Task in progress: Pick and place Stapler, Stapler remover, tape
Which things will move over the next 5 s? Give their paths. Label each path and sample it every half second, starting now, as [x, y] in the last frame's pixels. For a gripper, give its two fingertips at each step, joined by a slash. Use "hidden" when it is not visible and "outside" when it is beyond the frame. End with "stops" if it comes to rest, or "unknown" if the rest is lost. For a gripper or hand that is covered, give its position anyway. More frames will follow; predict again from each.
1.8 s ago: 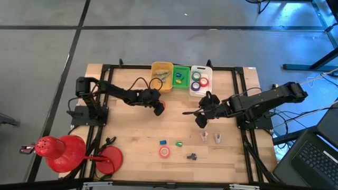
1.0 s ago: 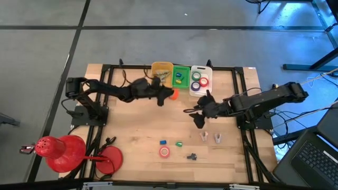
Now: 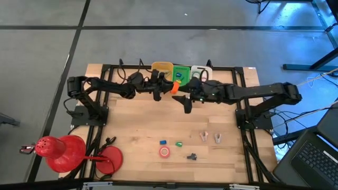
orange tape roll: [175, 88] [174, 88] [186, 85] [198, 82] hidden hidden hidden [205, 88] stops
robot's left gripper: [178, 85]/[178, 86] [178, 86]/[178, 87] [178, 89]/[178, 92] [178, 85]/[178, 90] [178, 85]/[178, 90] [178, 85]/[178, 90] [178, 85]/[178, 90] [178, 85]/[178, 90] [178, 85]/[178, 90] [177, 91]/[176, 96] [172, 103]/[171, 109]
robot's right gripper: [172, 97]/[175, 89] [170, 93]/[171, 92] [201, 85]/[202, 84] [205, 86]/[205, 85] [201, 91]/[201, 90] [202, 93]/[203, 92] [203, 92]/[204, 91] [199, 91]/[203, 86] [204, 90]/[208, 84] [201, 111]/[202, 105] [190, 133]/[191, 124]

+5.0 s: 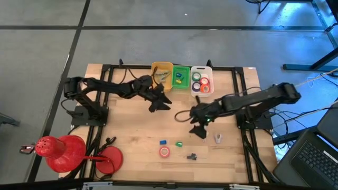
green mini stapler: [179, 144] [179, 144] [179, 144] [180, 135] [181, 119] [181, 104] [180, 90] [178, 75] hidden hidden [182, 79]
robot's left gripper: [172, 103]/[171, 109] [165, 76]/[166, 82] [161, 70]/[163, 76] [161, 71]/[163, 77] [161, 71]/[163, 77] [162, 68]/[163, 74] [161, 63]/[163, 70] [161, 63]/[163, 70] [161, 63]/[163, 70] [161, 63]/[163, 70] [157, 59]/[158, 66]
robot's right gripper: [190, 133]/[191, 124] [183, 143]/[184, 133] [182, 151]/[182, 142] [179, 147]/[180, 141] [180, 136]/[181, 134] [184, 99]/[185, 97] [185, 78]/[186, 77] [184, 83]/[184, 82] [184, 86]/[185, 83] [180, 81]/[183, 74] [196, 107]/[200, 102]

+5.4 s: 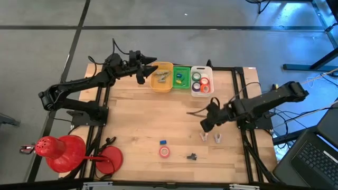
grey staple remover: [218, 138] [218, 138] hidden hidden hidden hidden hidden [182, 83] [181, 81] [180, 79] [179, 77]
robot's left gripper: [157, 59]/[158, 66] [157, 60]/[159, 67] [157, 60]/[159, 67] [157, 60]/[159, 68] [157, 60]/[159, 68] [157, 60]/[159, 67] [157, 60]/[159, 67] [159, 63]/[160, 69] [172, 74]/[171, 79] [177, 75]/[175, 81] [176, 77]/[175, 80]
robot's right gripper: [204, 125]/[209, 121] [211, 126]/[218, 126] [220, 133]/[226, 134] [218, 136]/[225, 136] [221, 137]/[222, 137] [214, 131]/[214, 131] [195, 102]/[195, 102] [183, 79]/[183, 79] [182, 76]/[182, 76] stops

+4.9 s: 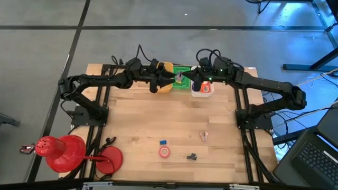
grey staple remover: [179, 77] [179, 78] [179, 78] [175, 74] [166, 76] [163, 80] stops
robot's left gripper: [177, 76]/[175, 81] [176, 79]/[176, 79] [176, 79]/[176, 79] [171, 73]/[171, 73] [159, 73]/[159, 73] [161, 84]/[161, 85] [161, 79]/[163, 84] [149, 89]/[148, 93] [143, 109]/[143, 114] [151, 123]/[151, 128] [158, 139]/[158, 144]
robot's right gripper: [182, 73]/[182, 73] [182, 74]/[182, 74] [182, 74]/[183, 72] [199, 75]/[205, 69] [210, 74]/[218, 69] [208, 76]/[216, 70] [210, 83]/[217, 78] [197, 109]/[201, 104] [189, 122]/[192, 114] [188, 110]/[193, 103] [188, 109]/[193, 102]

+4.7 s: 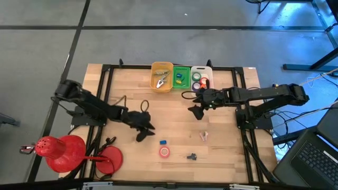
blue mini stapler: [163, 142] [164, 143] [165, 143] [167, 145] [170, 146] [170, 146] [170, 146] [170, 146] hidden [178, 79] [179, 78]
robot's left gripper: [155, 130]/[155, 135] [160, 142]/[159, 147] [162, 138]/[161, 143] [165, 138]/[165, 144] [167, 142]/[167, 145] [168, 146]/[168, 146] [169, 143]/[167, 149] [172, 143]/[171, 150] [172, 146]/[172, 147] [181, 106]/[180, 108] [180, 76]/[180, 77]
robot's right gripper: [188, 109]/[193, 102] [188, 109]/[193, 102] [188, 109]/[193, 102] [188, 109]/[193, 102] [188, 110]/[193, 102] [189, 110]/[194, 103] [190, 111]/[195, 104] [191, 112]/[195, 105] [194, 113]/[199, 106] [193, 110]/[199, 102] [204, 90]/[212, 84]

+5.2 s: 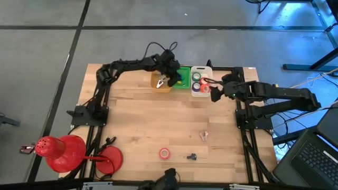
pink tape roll: [164, 154] [164, 154] [164, 154] [164, 154] [164, 154] [164, 154] [164, 154] [164, 154] [165, 153] [169, 150] [172, 149]
robot's left gripper: [181, 79]/[181, 80] [179, 77]/[179, 79] [179, 75]/[181, 81] [177, 75]/[178, 81] [160, 105]/[160, 112] [157, 130]/[160, 136] [166, 144]/[169, 152] [162, 146]/[164, 154] [161, 146]/[162, 152] [166, 149]/[166, 150] [175, 137]/[176, 138]
robot's right gripper: [210, 87]/[218, 82] [212, 85]/[221, 81] [211, 85]/[220, 80] [208, 93]/[216, 89] [203, 106]/[210, 101] [203, 109]/[209, 103] [203, 111]/[209, 103] stops

